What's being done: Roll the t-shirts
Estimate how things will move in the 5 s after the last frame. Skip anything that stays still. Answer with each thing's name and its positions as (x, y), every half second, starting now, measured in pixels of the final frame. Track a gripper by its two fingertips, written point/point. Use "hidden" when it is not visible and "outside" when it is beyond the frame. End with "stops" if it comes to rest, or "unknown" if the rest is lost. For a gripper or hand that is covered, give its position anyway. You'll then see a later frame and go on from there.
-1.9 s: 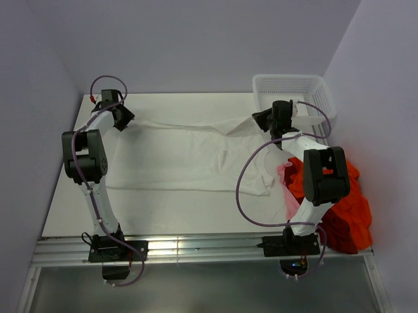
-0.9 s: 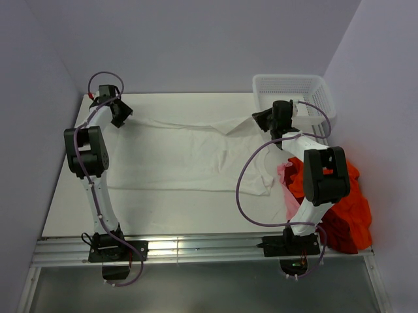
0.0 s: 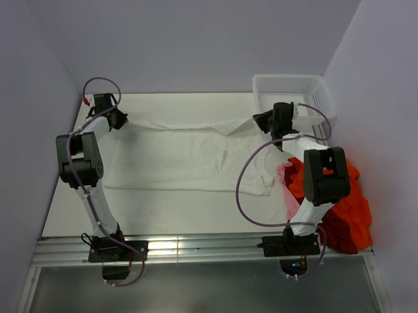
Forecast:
robot's left gripper: (126, 120)/(126, 120) (122, 128)/(125, 124) (117, 133)/(122, 123) (120, 112)/(127, 103) (131, 119)/(135, 114) (134, 118)/(134, 118) (128, 111)/(128, 111) (127, 109)/(129, 103) (130, 110)/(130, 107) (129, 112)/(130, 108) (129, 114)/(130, 113)
robot's right gripper: (255, 116)/(255, 116) (258, 121)/(258, 121) (260, 130)/(260, 130) (260, 130)/(260, 130) (258, 130)/(258, 130) (258, 131)/(258, 131) (258, 130)/(258, 130) (255, 108)/(255, 108) (251, 106)/(251, 106) (250, 101)/(250, 101) (250, 101)/(250, 101)

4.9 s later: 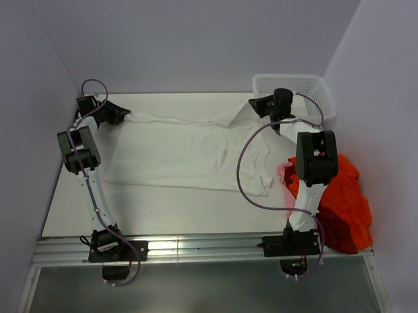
robot's left gripper: (129, 115)/(130, 112) (130, 111)/(130, 111) (125, 107)/(125, 107) (122, 107)/(122, 107) (127, 106)/(127, 106) (124, 106)/(124, 106) (123, 111)/(123, 111) (122, 111)/(122, 111) (122, 116)/(122, 116) (121, 120)/(121, 120) (120, 126)/(120, 126)
robot's right gripper: (250, 101)/(250, 101) (251, 101)/(251, 101) (256, 98)/(256, 98) (260, 98)/(260, 98) (251, 102)/(251, 102) (248, 100)/(248, 100) (250, 109)/(250, 109) (253, 108)/(253, 108) (253, 112)/(253, 112) (255, 117)/(255, 117) (253, 136)/(253, 136)

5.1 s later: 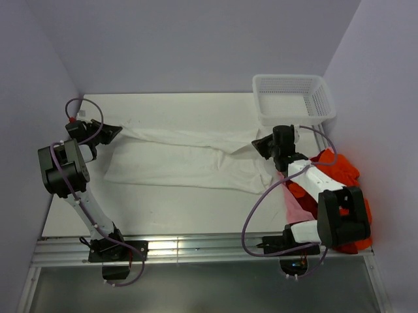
robot's left gripper: (121, 128)/(121, 128) (123, 134)/(123, 134) (122, 139)/(122, 139) (118, 137)/(118, 137) (116, 139)/(116, 139) (117, 144)/(118, 141) (106, 148)/(113, 136) (112, 138)/(122, 127) (119, 141)/(120, 141) (116, 142)/(116, 142) (112, 143)/(112, 143)
robot's right gripper: (253, 142)/(253, 142) (255, 148)/(255, 148) (254, 159)/(254, 159) (254, 160)/(254, 160) (256, 147)/(256, 147) (254, 163)/(257, 166) (256, 153)/(262, 159) (254, 150)/(259, 154) (250, 151)/(255, 154) (238, 156)/(245, 157) (231, 157)/(242, 160)

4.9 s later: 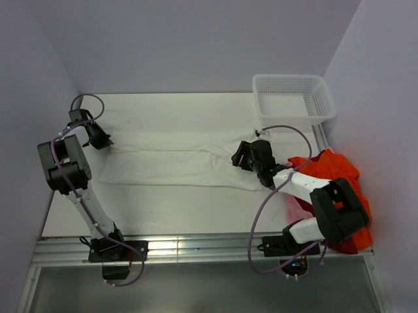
robot's left gripper: (112, 143)/(112, 143) (101, 143)/(109, 135) (101, 126)/(114, 114) (110, 122)/(120, 107) (137, 130)/(148, 116) (167, 134)/(181, 123) (189, 132)/(203, 123) (195, 138)/(209, 130) (200, 139)/(213, 132) stops
robot's right gripper: (232, 157)/(243, 160) (227, 160)/(237, 163) (228, 159)/(238, 162) (224, 161)/(234, 165) (223, 161)/(233, 166) (223, 156)/(232, 161) (221, 153)/(230, 156) (220, 154)/(221, 154) (220, 152)/(220, 152) (223, 152)/(223, 152) (227, 142)/(227, 142)

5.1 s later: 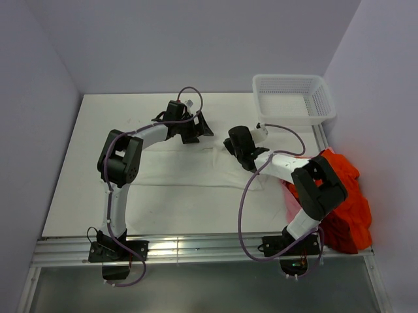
robot's right gripper: (227, 140)/(227, 140) (228, 145)/(228, 145) (225, 149)/(229, 153) (221, 148)/(227, 153) (216, 144)/(221, 147) (214, 145)/(217, 147) (215, 148)/(216, 149) (215, 151)/(215, 151) (216, 156)/(220, 161) (213, 152)/(221, 154) (208, 157)/(217, 158)

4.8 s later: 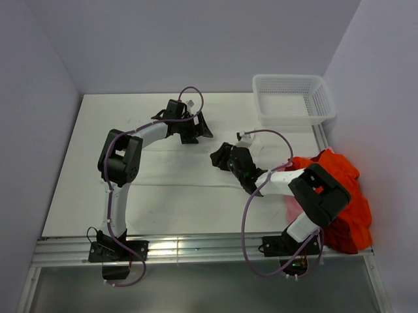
robot's right gripper: (211, 155)/(219, 156) (202, 161)/(212, 162) (204, 156)/(213, 157) (209, 156)/(217, 157) (212, 154)/(217, 155) (213, 152)/(213, 152) (208, 154)/(208, 154) (205, 160)/(209, 162) (223, 150)/(223, 151) (213, 154)/(213, 154) (216, 160)/(216, 160)

